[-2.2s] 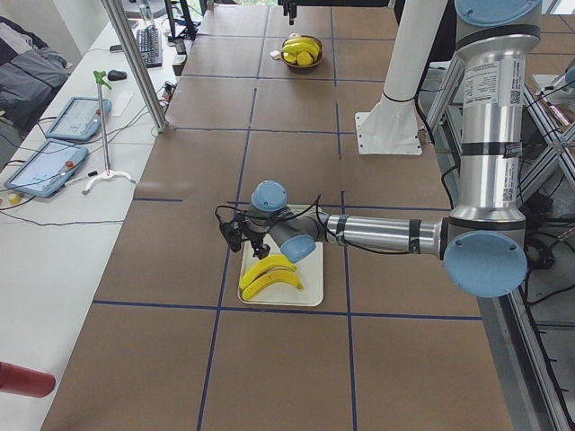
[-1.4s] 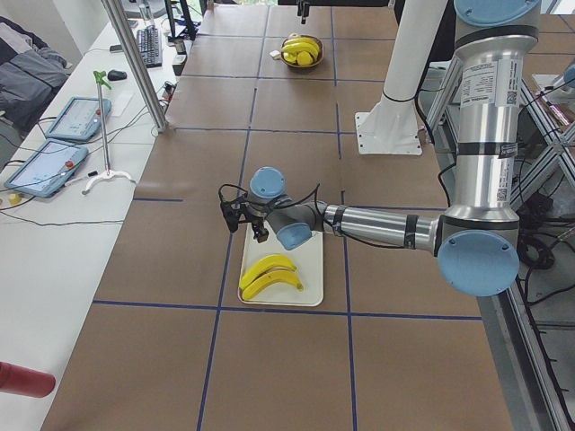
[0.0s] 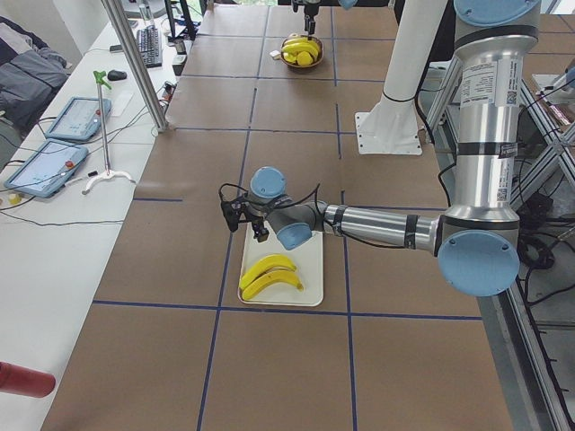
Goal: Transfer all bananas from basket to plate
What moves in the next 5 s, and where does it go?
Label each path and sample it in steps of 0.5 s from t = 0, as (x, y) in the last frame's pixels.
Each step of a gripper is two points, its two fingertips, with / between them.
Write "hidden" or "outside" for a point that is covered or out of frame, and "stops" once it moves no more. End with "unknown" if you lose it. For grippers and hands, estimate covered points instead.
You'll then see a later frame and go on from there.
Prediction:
yellow banana: (302, 43) (302, 43) (302, 43) (302, 42) (302, 41) (302, 38) (301, 34) (298, 31) (290, 30) (282, 29) (280, 37)
robot's left gripper: (256, 237)/(246, 213) (257, 238)/(247, 214) (257, 238)/(247, 214) (257, 239)/(247, 215) (257, 238)/(247, 215) (256, 238)/(247, 214) (256, 238)/(247, 214) (255, 233)/(246, 209) (253, 222)/(245, 197) (246, 195)/(241, 170) (250, 156)/(248, 131)
robot's right gripper: (309, 42)/(306, 34) (309, 44)/(306, 35) (310, 46)/(306, 37) (309, 49)/(306, 40) (309, 49)/(307, 44) (308, 49)/(307, 45) (309, 44)/(308, 40) (305, 34)/(304, 31) (301, 26)/(300, 23) (288, 28)/(287, 25) (283, 49)/(281, 46)

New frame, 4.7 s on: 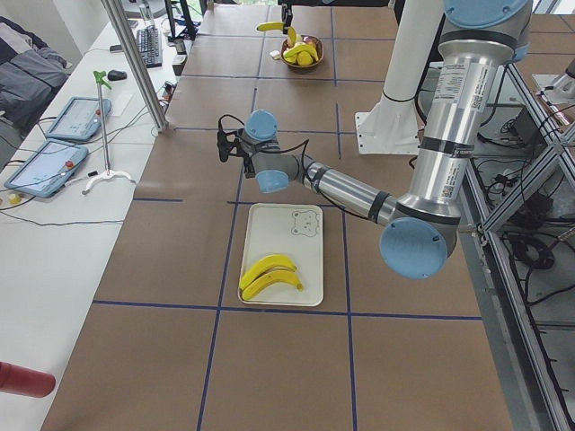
yellow banana: (279, 29) (281, 45) (283, 61) (286, 78) hidden hidden hidden (287, 84) (285, 86) (283, 90) (274, 113)
robot's left gripper: (246, 173)/(243, 149) (254, 142)/(252, 118) (263, 116)/(260, 93) (268, 100)/(265, 76) (272, 93)/(267, 70) (276, 92)/(271, 72) (274, 88)/(271, 76) (274, 86)/(272, 78) (273, 85)/(271, 78) (270, 95)/(268, 88) (257, 119)/(254, 113)
robot's right gripper: (285, 36)/(283, 33) (280, 59)/(279, 56) (282, 72)/(280, 72) (288, 85)/(286, 84) (291, 89)/(289, 88) (292, 90)/(290, 90) (292, 90)/(291, 90) (292, 90)/(291, 90) (293, 87)/(290, 86) (293, 81)/(290, 81) (291, 62)/(289, 62)

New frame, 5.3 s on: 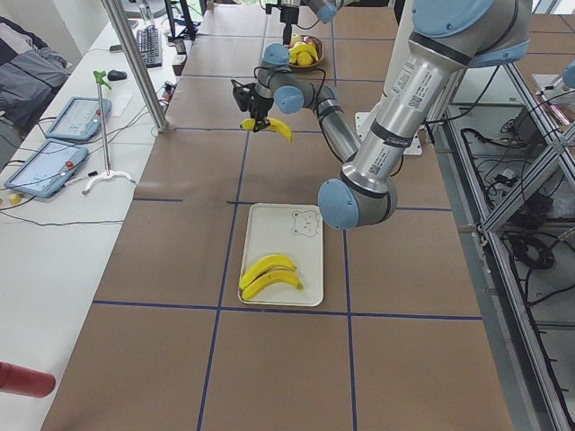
yellow banana: (268, 127) (268, 168) (268, 201) (268, 225) (269, 239) (269, 243) (269, 247) stops
robot's left gripper: (255, 132)/(252, 126) (255, 172)/(251, 167) (254, 213)/(248, 207) (252, 238)/(245, 232) (254, 255)/(248, 249) (257, 258)/(245, 246) (253, 234)/(238, 213) (256, 208)/(246, 185) (257, 204)/(248, 181) stops
robot's right gripper: (285, 57)/(284, 56) (281, 55)/(279, 48) (282, 48)/(278, 40) (282, 48)/(279, 40) (282, 48)/(279, 40) (282, 48)/(279, 39) (286, 44)/(282, 36) (296, 41)/(290, 32) (304, 45)/(298, 35) (310, 51)/(304, 42) (312, 52)/(306, 44)

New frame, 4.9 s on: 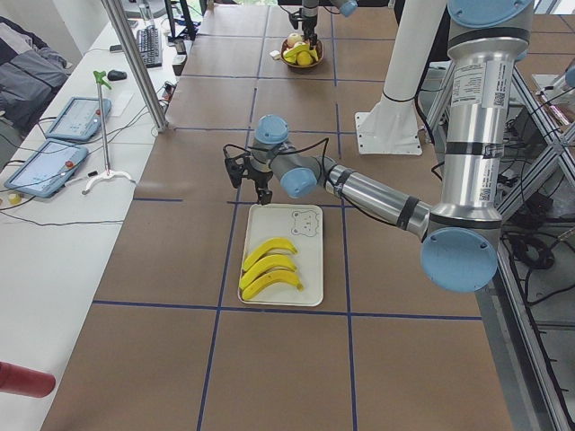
yellow banana: (301, 49) (301, 49) (300, 49) (300, 49) (299, 49) (298, 47) (290, 41) (282, 35) (278, 31) hidden hidden
robot's left gripper: (259, 203)/(250, 180) (259, 203)/(250, 180) (259, 203)/(250, 180) (259, 203)/(250, 180) (259, 203)/(250, 180) (259, 202)/(250, 179) (258, 196)/(250, 174) (258, 175)/(249, 153) (263, 141)/(253, 119) (264, 114)/(254, 92) (268, 98)/(258, 76)
robot's right gripper: (311, 52)/(306, 43) (313, 53)/(307, 45) (313, 54)/(308, 46) (312, 53)/(309, 49) (312, 52)/(309, 48) (310, 48)/(308, 44) (305, 38)/(303, 35) (297, 39)/(295, 36) (287, 43)/(286, 40) (281, 58)/(281, 56) (280, 75)/(280, 74)

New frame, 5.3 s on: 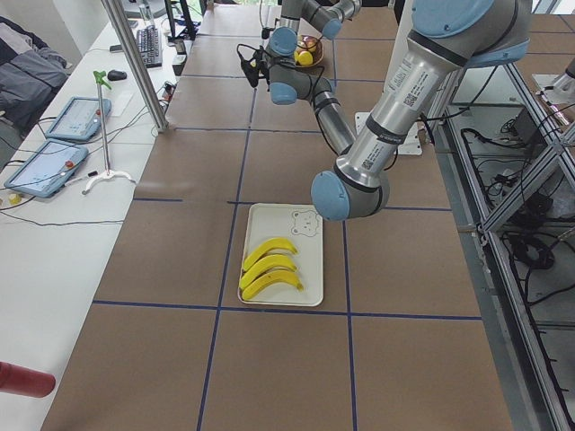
yellow banana: hidden hidden (279, 87) (279, 88) (279, 89) (279, 89) (279, 89) (277, 91) (270, 98) (263, 106) (255, 116)
robot's left gripper: (269, 90)/(257, 68) (268, 86)/(257, 65) (265, 90)/(254, 70) (264, 92)/(252, 72) (262, 92)/(252, 75) (264, 91)/(254, 75) (264, 90)/(256, 76) (263, 87)/(257, 78) (262, 89)/(257, 81) (254, 100)/(250, 93) (239, 118)/(234, 111)
robot's right gripper: (281, 85)/(282, 83) (286, 92)/(287, 90) (290, 96)/(291, 94) (290, 96)/(291, 94) (290, 96)/(291, 94) (290, 96)/(291, 94) (290, 96)/(291, 94) (290, 95)/(291, 92) (290, 92)/(291, 87) (288, 85)/(288, 81) (284, 80)/(286, 76)

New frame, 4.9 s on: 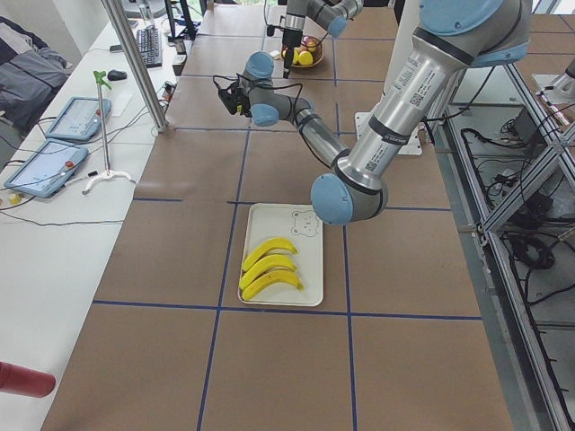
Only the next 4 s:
yellow banana: (257, 111) (247, 132) (254, 165) (263, 199) (269, 222) (270, 226) (271, 230) (271, 233) hidden
robot's left gripper: (242, 113)/(238, 106) (234, 141)/(230, 133) (249, 190)/(243, 182) (259, 213)/(253, 205) (259, 231)/(253, 224) (259, 238)/(251, 229) (257, 236)/(247, 216) (244, 259)/(245, 233) (241, 296)/(252, 268)
robot's right gripper: (286, 81)/(287, 77) (281, 74)/(282, 69) (278, 61)/(277, 54) (281, 51)/(278, 42) (281, 50)/(279, 41) (281, 50)/(279, 41) (281, 48)/(278, 38) (281, 32)/(277, 23) (285, 16)/(279, 8)

